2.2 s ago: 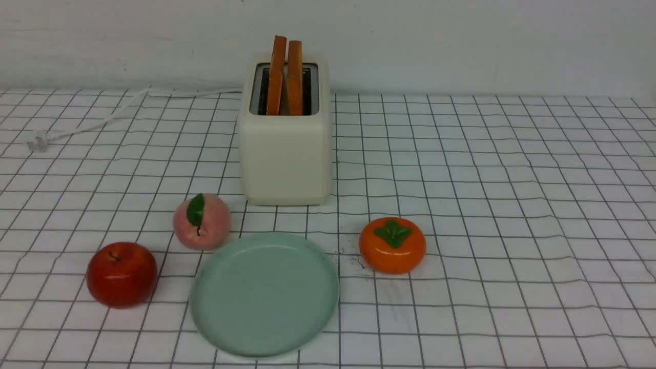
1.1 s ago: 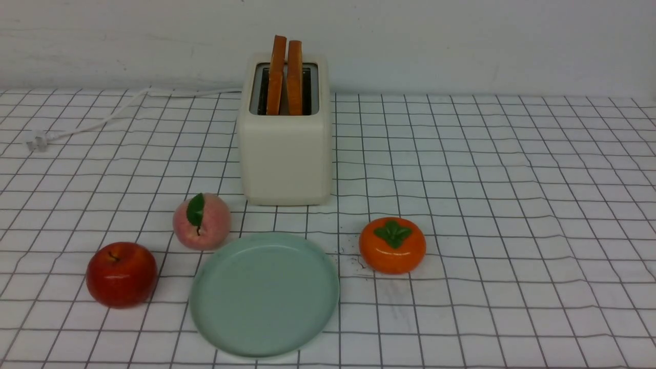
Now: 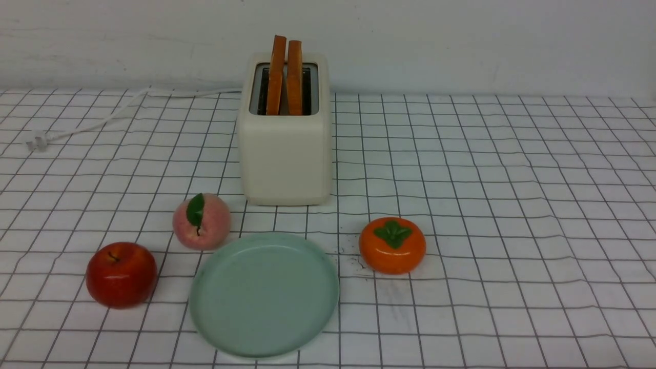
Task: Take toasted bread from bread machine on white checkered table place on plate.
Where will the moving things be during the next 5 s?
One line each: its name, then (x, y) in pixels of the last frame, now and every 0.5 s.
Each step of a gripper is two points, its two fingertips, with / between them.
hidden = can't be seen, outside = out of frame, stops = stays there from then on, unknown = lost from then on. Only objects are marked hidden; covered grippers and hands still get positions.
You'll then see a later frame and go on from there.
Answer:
robot's left gripper: outside outside (95, 144)/(95, 144) (249, 122)/(249, 122) (240, 78)/(276, 85) (252, 76)/(282, 85) (264, 59)/(288, 65) (277, 56)/(277, 56) outside (257, 42)/(257, 42) (263, 96)/(272, 96)
robot's right gripper: outside outside (610, 304)/(629, 296) (508, 299)/(510, 298) (547, 243)/(549, 240) (552, 232)/(555, 230) (553, 232)/(556, 229) (554, 235)/(557, 231) (553, 235)/(558, 231) (561, 252)/(565, 247) (557, 234)/(562, 229)

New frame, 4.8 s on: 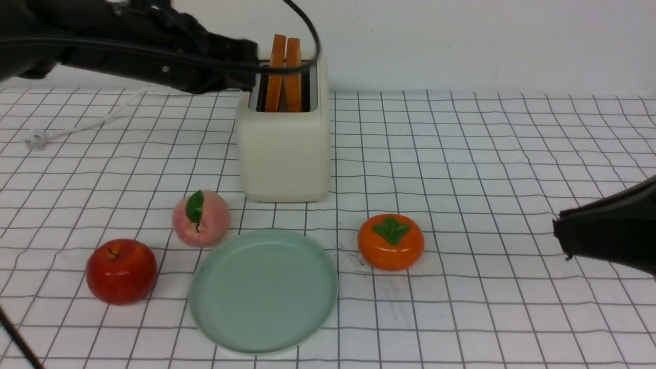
toasted bread slice: (275, 76) (275, 76) (277, 76) (272, 76) (270, 64) (268, 52) (265, 2) (265, 220) (273, 272) (277, 277) (279, 284)
toasted bread slice: (293, 77) (293, 77) (306, 77) stops
robot's left gripper: (255, 78)/(255, 78) (254, 87)/(281, 87) (275, 75)/(301, 80) (269, 57)/(287, 60) (275, 53)/(284, 55) (273, 29)/(274, 29) outside (230, 130)/(230, 130) (263, 220)/(264, 220) (257, 223)/(257, 223) (248, 236)/(265, 231)
robot's right gripper: (558, 236)/(563, 232) (557, 234)/(562, 229) (557, 235)/(563, 229) (559, 243)/(565, 237) (556, 152)/(564, 147) (562, 132)/(569, 127) (582, 114)/(590, 109) outside (628, 270)/(629, 270) (623, 267)/(624, 266) (618, 258)/(619, 257)

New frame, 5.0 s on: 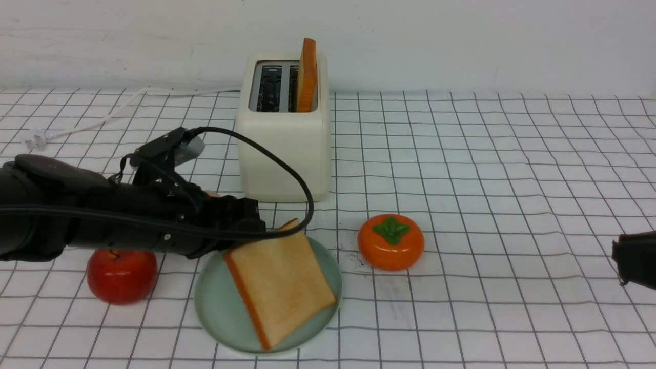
toasted bread slice: (306, 77) (306, 77) (306, 77) (306, 77) (308, 70) (317, 35) (334, 9) (390, 175) (240, 254) (253, 270) (270, 287)
robot's left gripper: (248, 236)/(265, 231) (197, 158)/(237, 163) (85, 136)/(85, 136) (34, 232)/(34, 232) (34, 231)/(34, 231) (34, 230)/(34, 230) (36, 234)/(36, 234) (53, 292)/(53, 292) (41, 358)/(41, 358) (41, 360)/(41, 360) (35, 325)/(35, 325)
robot's right gripper: (618, 258)/(619, 257) (610, 260)/(611, 259) (422, 198)/(424, 197) (294, 74)/(324, 72) (296, 73)/(329, 73) (309, 65)/(319, 66) outside (389, 161)/(399, 157) (252, 220)/(260, 221) (262, 236)/(278, 237) (339, 208)/(365, 208)

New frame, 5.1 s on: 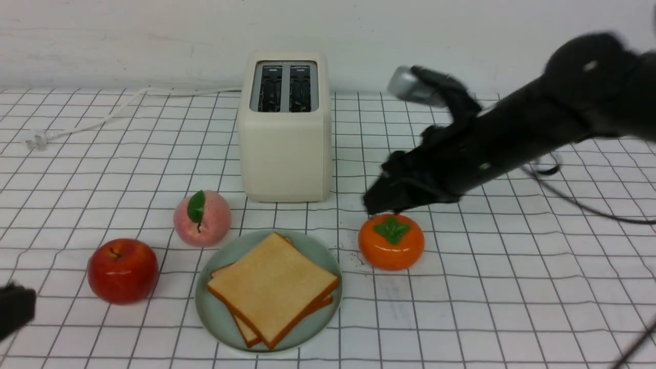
robot's left gripper: (29, 309)/(29, 309) outside outside (10, 360)/(11, 360) (10, 361)/(11, 361) (10, 361)/(12, 362) (10, 362)/(13, 362) (9, 363)/(11, 364) outside stops
robot's right gripper: (358, 205)/(382, 205) (637, 260)/(639, 259) outside outside outside outside stops

